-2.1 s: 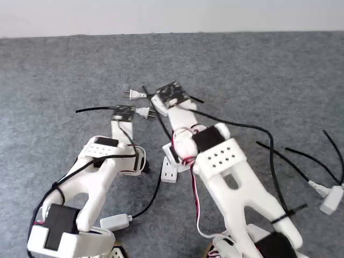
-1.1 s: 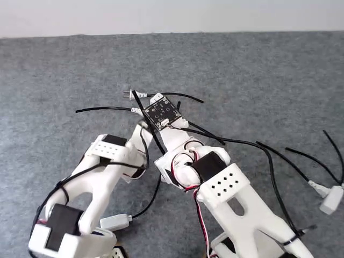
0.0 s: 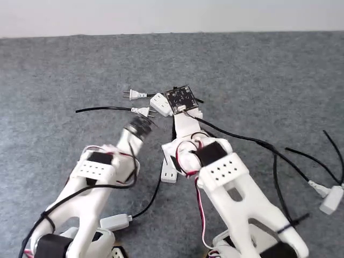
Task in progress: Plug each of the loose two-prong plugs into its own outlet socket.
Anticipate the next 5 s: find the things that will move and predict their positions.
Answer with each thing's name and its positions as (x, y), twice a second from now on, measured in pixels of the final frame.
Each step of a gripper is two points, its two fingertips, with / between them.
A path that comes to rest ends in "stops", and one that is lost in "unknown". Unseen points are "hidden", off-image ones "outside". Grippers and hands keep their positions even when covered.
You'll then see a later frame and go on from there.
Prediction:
left gripper: (119, 160)/(126, 166) (109, 154)/(116, 157) (99, 147)/(107, 148) stops
right gripper: (171, 152)/(176, 150) (171, 151)/(176, 150) (170, 151)/(176, 149) (171, 151)/(176, 150) (171, 151)/(176, 150) (171, 152)/(176, 150) (168, 155)/(178, 150) (163, 160)/(180, 152) (163, 164)/(180, 153) (166, 163)/(181, 153) (167, 160)/(180, 153)

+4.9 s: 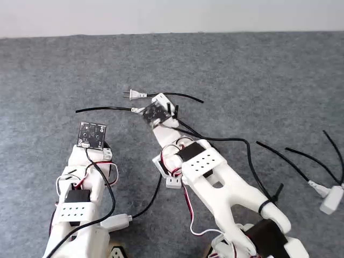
white outlet socket with black cord: (174, 176) (173, 176) (175, 174) (189, 169) hidden hidden (335, 179) hidden hidden (335, 179) (335, 179)
white outlet socket with black cord: (332, 199) (332, 199) (332, 199) (332, 199) (332, 199) hidden (342, 205) hidden hidden (342, 205) (342, 205)
white two-prong plug with black cord: (320, 189) (320, 189) (320, 189) (320, 189) (320, 189) (321, 191) (328, 194) stops
left gripper: (98, 148)/(106, 149) (99, 149)/(107, 150) (99, 149)/(107, 150) (99, 149)/(107, 150) (99, 149)/(107, 150) (98, 148)/(106, 149) (99, 148)/(107, 149) (88, 148)/(95, 148) (81, 162)/(89, 162) (79, 189)/(87, 192) (64, 201)/(71, 205)
right gripper: (166, 160)/(181, 152) (169, 161)/(175, 156) (170, 160)/(176, 156) (185, 154)/(190, 152) (286, 149)/(292, 150) (341, 160)/(343, 163) (342, 154)/(343, 161) (341, 144)/(343, 152) (275, 149)/(289, 151) (199, 182)/(209, 173) (162, 214)/(164, 198)

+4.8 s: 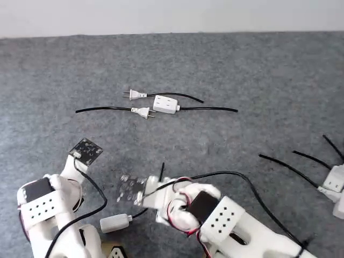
white outlet socket with curved black cord: (116, 222) hidden (115, 223) (128, 183) hidden hidden hidden hidden (161, 160) stops
left gripper: (70, 199)/(76, 204) (56, 204)/(64, 205) (52, 206)/(60, 206) (51, 205)/(59, 205) (52, 205)/(60, 205) (52, 205)/(60, 205) (53, 206)/(61, 206) (54, 206)/(62, 206) (54, 206)/(62, 206) (85, 187)/(94, 188) (119, 164)/(135, 166)
right gripper: (168, 211)/(172, 195) (152, 218)/(151, 202) (145, 214)/(143, 206) (154, 187)/(156, 181) (168, 168)/(172, 164) (179, 157)/(185, 154) (179, 165)/(184, 162) (174, 173)/(181, 169) (175, 169)/(187, 161) (212, 160)/(226, 157) (239, 164)/(252, 164)

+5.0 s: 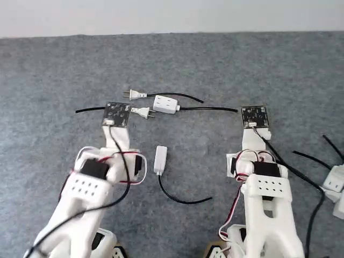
white outlet socket with curved black cord: (161, 160) hidden hidden hidden (166, 160) (167, 155) (177, 144) (187, 137) (187, 137) (189, 138) hidden
left gripper: (119, 164)/(135, 166) (135, 164)/(151, 167) (150, 165)/(167, 168) (166, 166)/(183, 169) (158, 162)/(174, 164) (157, 161)/(172, 162) (168, 153)/(182, 155) (175, 146)/(190, 148) (174, 146)/(189, 148) (181, 149)/(196, 150) (189, 150)/(203, 152)

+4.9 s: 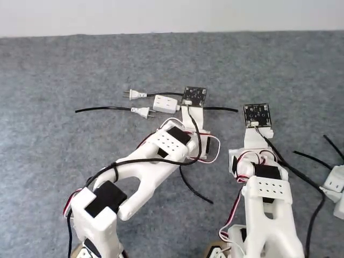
left gripper: (189, 150)/(203, 152) (191, 152)/(204, 153) (194, 153)/(205, 155) (195, 154)/(206, 156) (177, 159)/(191, 160) (164, 156)/(177, 156) (160, 153)/(173, 154) (159, 152)/(171, 152) (156, 149)/(169, 149) (153, 146)/(166, 147) (161, 154)/(174, 157)
right gripper: (241, 163)/(254, 163) (241, 163)/(254, 163) (241, 163)/(254, 163) (241, 163)/(254, 163) (229, 149)/(244, 148) (208, 133)/(225, 132) (204, 135)/(220, 133) (205, 140)/(219, 138) (206, 142)/(219, 139) (207, 143)/(219, 141) (211, 144)/(223, 142)

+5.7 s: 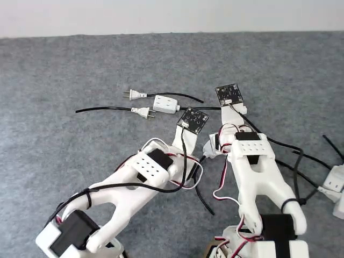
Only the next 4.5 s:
white outlet socket with curved black cord: (213, 146) (213, 146) (212, 149) (203, 157) (191, 168) (191, 175) (192, 177) (191, 174) (189, 171) (188, 168)
left gripper: (176, 169)/(189, 175) (184, 173)/(198, 179) (189, 178)/(200, 183) (178, 182)/(183, 186) (155, 188)/(160, 192) (155, 193)/(159, 199) (153, 196)/(160, 204) (157, 181)/(166, 190) (160, 167)/(171, 175) (163, 155)/(175, 163)
right gripper: (219, 145)/(231, 143) (223, 144)/(236, 142) (227, 143)/(239, 142) (228, 143)/(240, 142) (226, 142)/(239, 141) (218, 153)/(231, 150) (218, 164)/(232, 161) (228, 164)/(242, 163) (239, 164)/(252, 165) (247, 164)/(260, 167)

